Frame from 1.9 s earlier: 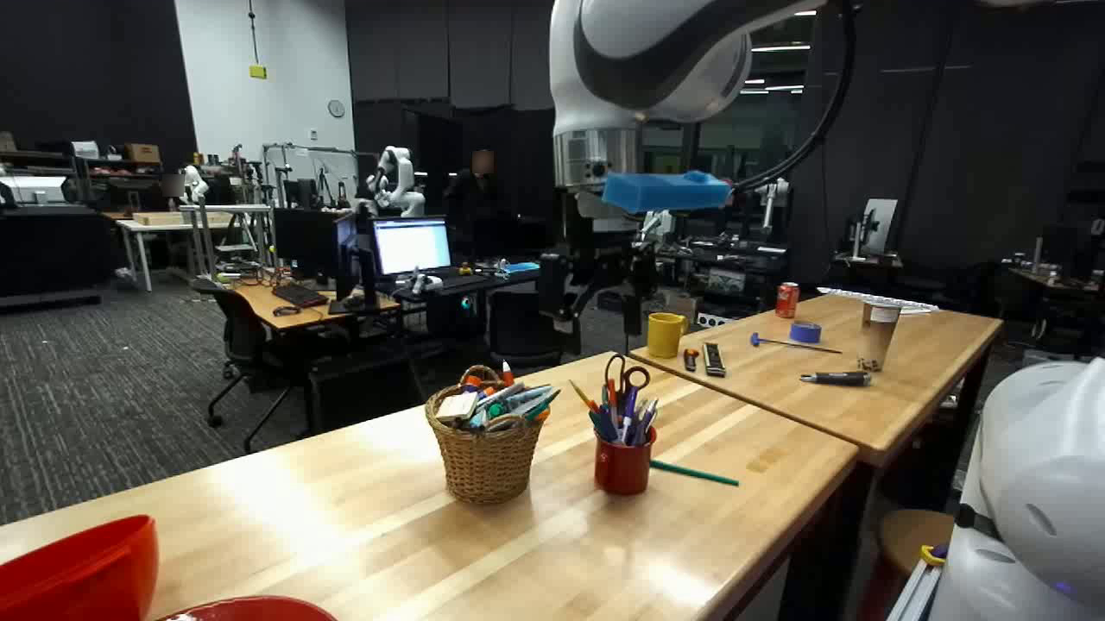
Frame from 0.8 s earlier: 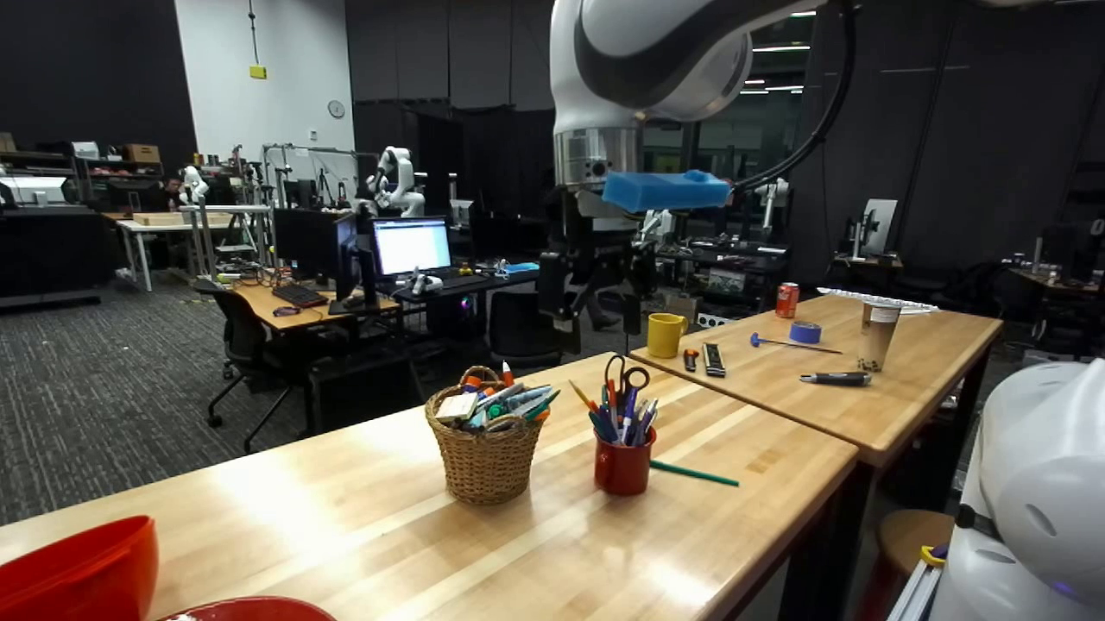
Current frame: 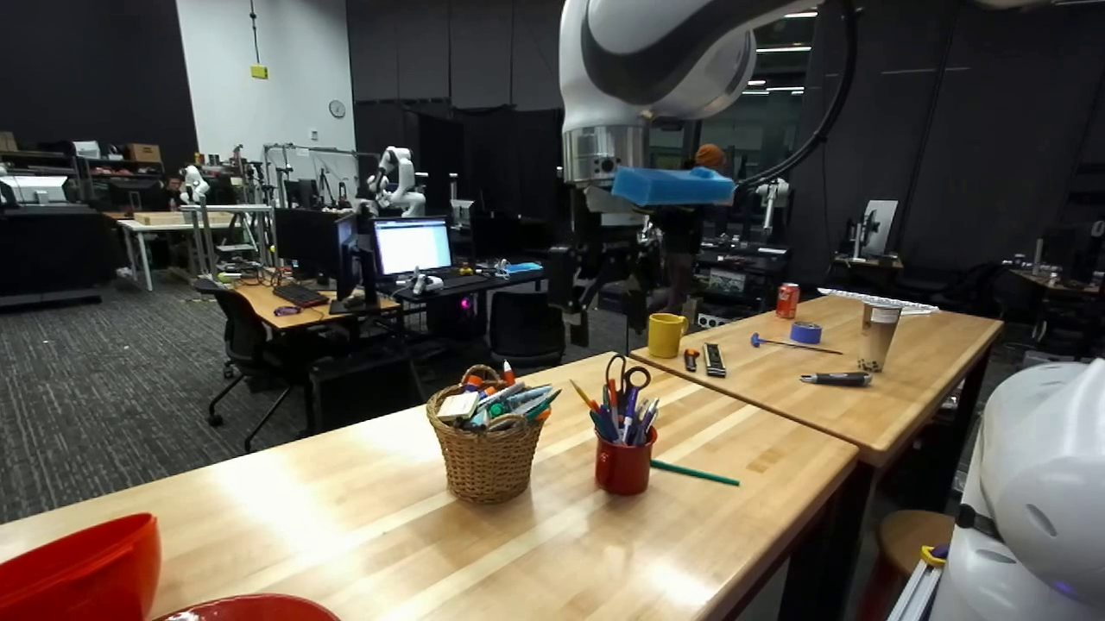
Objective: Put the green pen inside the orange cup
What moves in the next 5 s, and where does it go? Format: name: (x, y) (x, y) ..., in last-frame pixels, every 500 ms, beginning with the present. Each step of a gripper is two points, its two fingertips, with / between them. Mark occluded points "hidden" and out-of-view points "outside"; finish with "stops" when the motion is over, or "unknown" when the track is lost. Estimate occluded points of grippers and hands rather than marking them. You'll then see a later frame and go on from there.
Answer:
gripper: (635, 332)/(582, 348) (666, 294)/(629, 300) (682, 307)/(659, 314) (678, 313)/(655, 320) (697, 341)/(677, 351) (708, 382)/(697, 396) (731, 411)/(726, 432) (739, 437)/(741, 465) (711, 441)/(711, 468) (683, 433)/(678, 459) (679, 443)/(670, 470)

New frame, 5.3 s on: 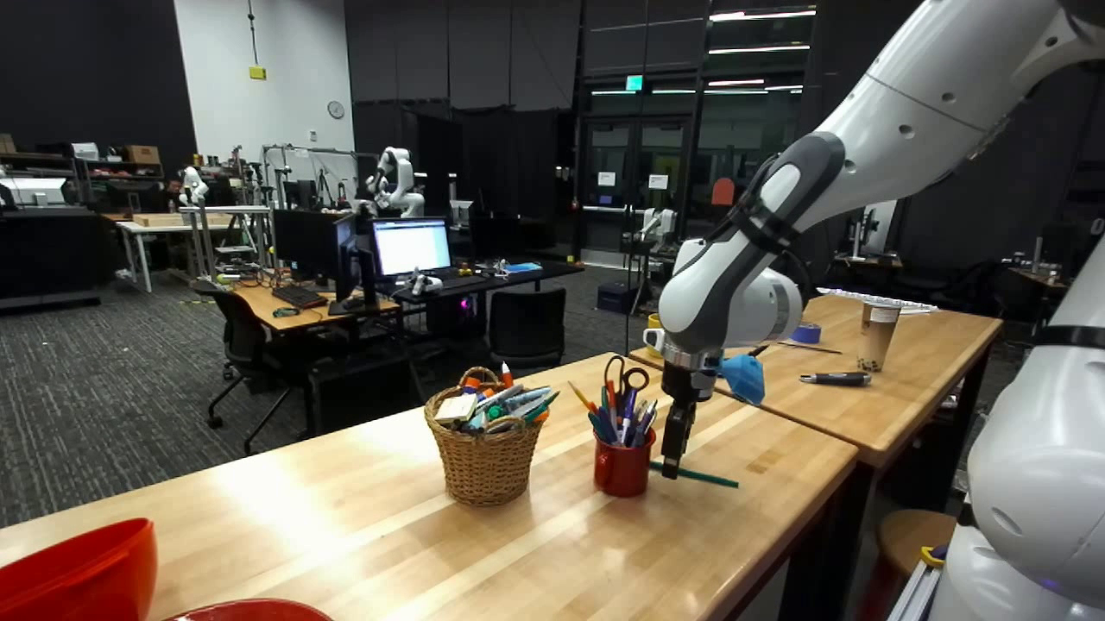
green pen: (692, 474) (692, 476) (698, 462) (701, 453) stops
gripper: (678, 453)/(670, 477) (676, 468)/(672, 477) (685, 465)/(684, 469) (685, 437)/(683, 439) (689, 435)/(686, 438) (694, 430)/(682, 441) (703, 407)/(686, 430) (700, 395)/(685, 419) (690, 407)/(678, 425) (696, 400)/(686, 413) (700, 407)/(685, 420)

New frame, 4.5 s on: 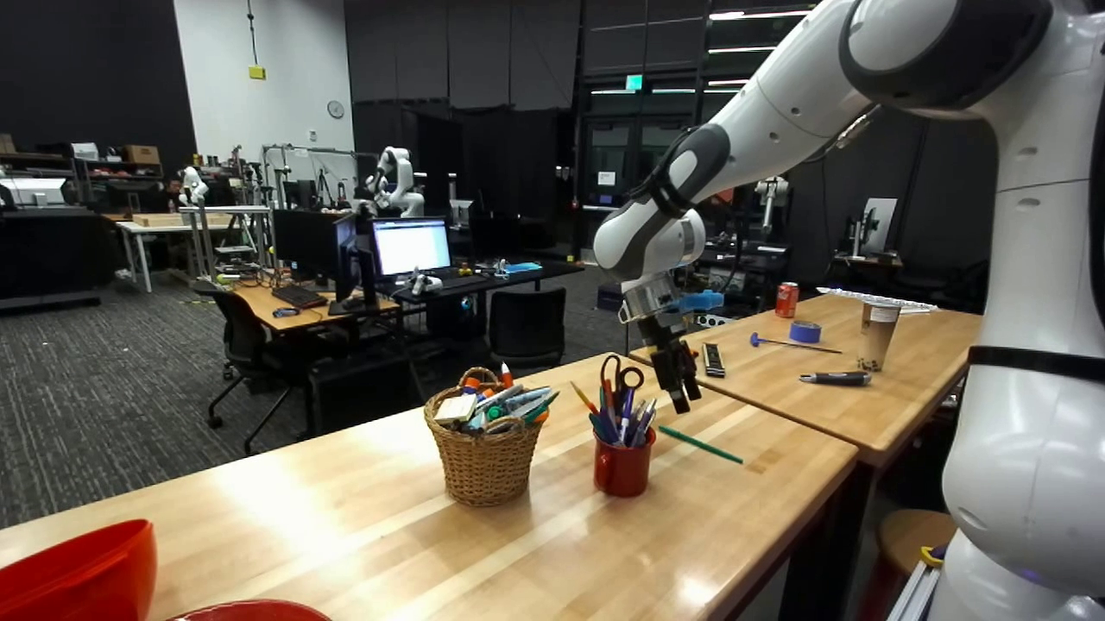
green pen: (699, 445) (699, 445) (699, 445) (699, 445) (700, 445) (703, 440) (703, 423) (699, 381) (700, 366) (700, 355) (693, 336)
gripper: (697, 400)/(686, 413) (699, 408)/(685, 421) (693, 414)/(674, 430) (689, 414)/(671, 432) (686, 425)/(673, 438) (682, 429)/(678, 432) (679, 415)/(677, 417) (672, 361)/(670, 363) (675, 337)/(672, 339) (683, 341)/(682, 343) (677, 291)/(677, 292)

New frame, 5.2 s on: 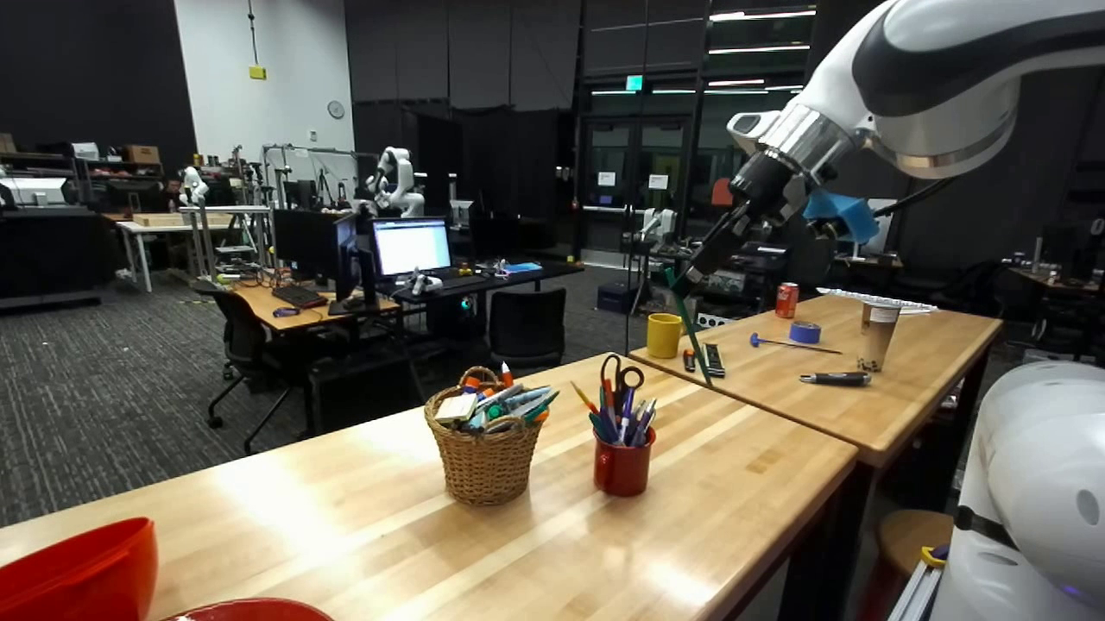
green pen: (689, 328) (676, 319) (641, 307) (622, 332) (613, 352) (613, 369) (613, 385) (615, 399) (613, 405) (604, 413) (595, 422)
gripper: (674, 295)/(674, 297) (673, 297)/(673, 299) (632, 277)/(631, 277) (602, 300)/(600, 301) (604, 320)/(603, 321) (604, 335)/(603, 336) (606, 351)/(605, 352) (608, 367)/(607, 368) (610, 371)/(609, 373) (610, 369)/(605, 375) (603, 353)/(599, 366)

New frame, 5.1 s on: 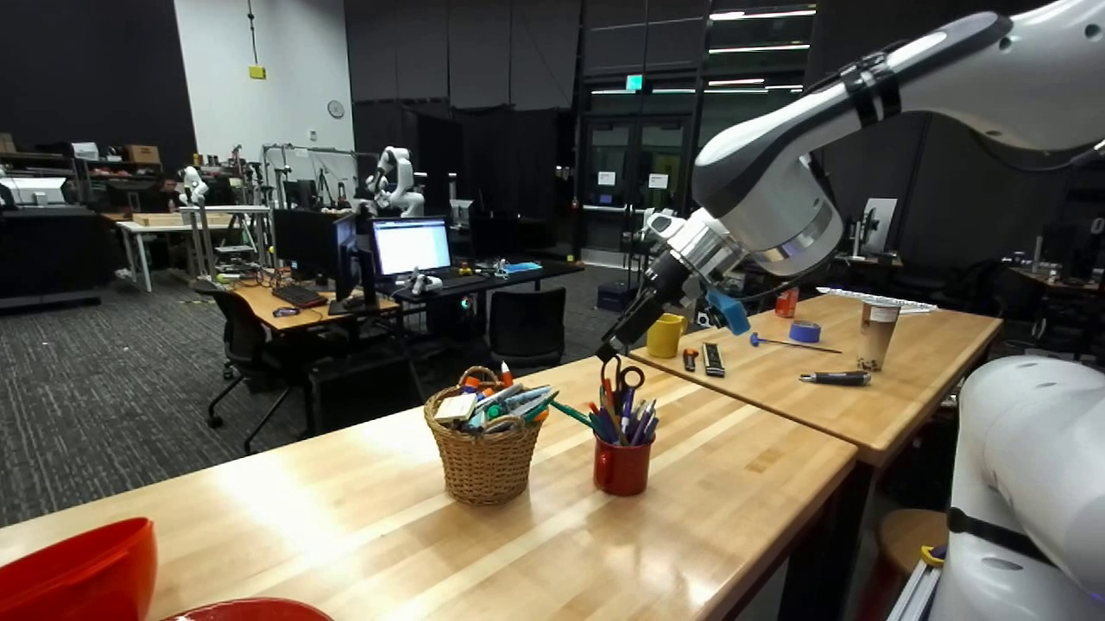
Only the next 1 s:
gripper: (603, 347)/(599, 361) (628, 337)/(619, 356) (662, 311)/(638, 330)

